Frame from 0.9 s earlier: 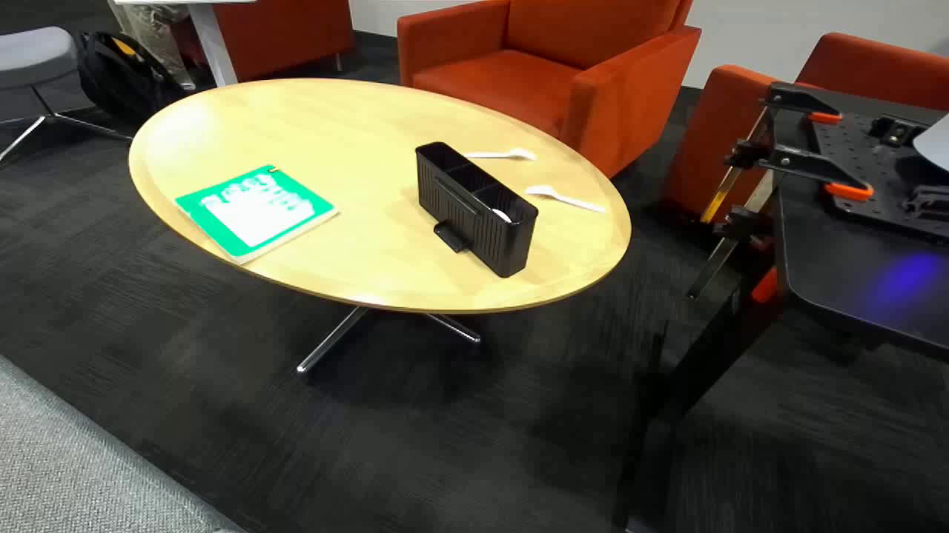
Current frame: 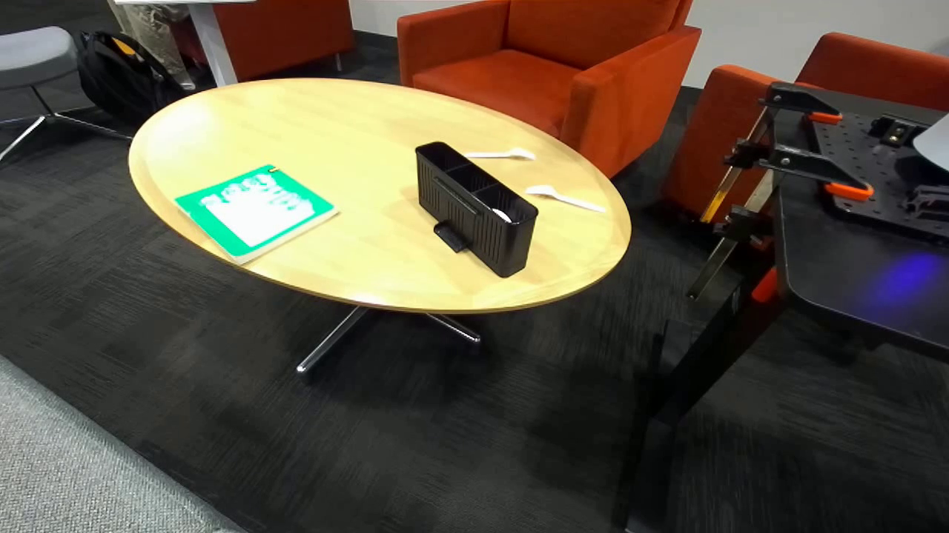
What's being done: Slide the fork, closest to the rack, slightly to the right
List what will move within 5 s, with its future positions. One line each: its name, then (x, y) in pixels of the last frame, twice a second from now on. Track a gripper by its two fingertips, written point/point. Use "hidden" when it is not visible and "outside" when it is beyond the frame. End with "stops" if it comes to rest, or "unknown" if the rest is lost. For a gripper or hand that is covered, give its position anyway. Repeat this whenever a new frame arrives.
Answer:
gripper: outside outside (566, 44)/(569, 60) (563, 51)/(566, 68) (529, 101)/(540, 121) (506, 150)/(518, 159) (487, 174)/(488, 174) (488, 178)/(488, 178) (483, 193)/(483, 193) (475, 189)/(475, 189) (471, 201)/(471, 201)

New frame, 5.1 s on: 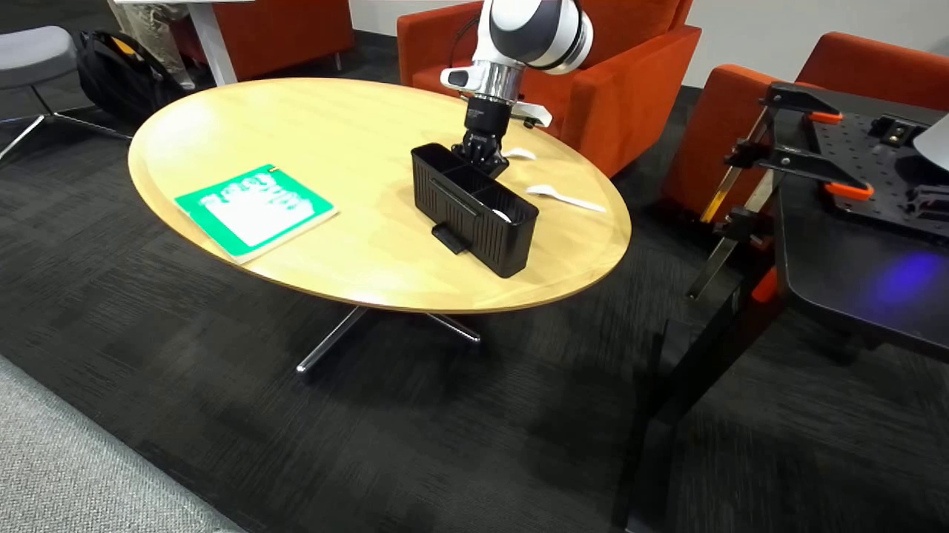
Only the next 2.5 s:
gripper: (470, 203)/(471, 203) (469, 207)/(469, 208) (465, 203)/(466, 203) (469, 187)/(469, 188) (477, 176)/(477, 176) (476, 149)/(476, 149)

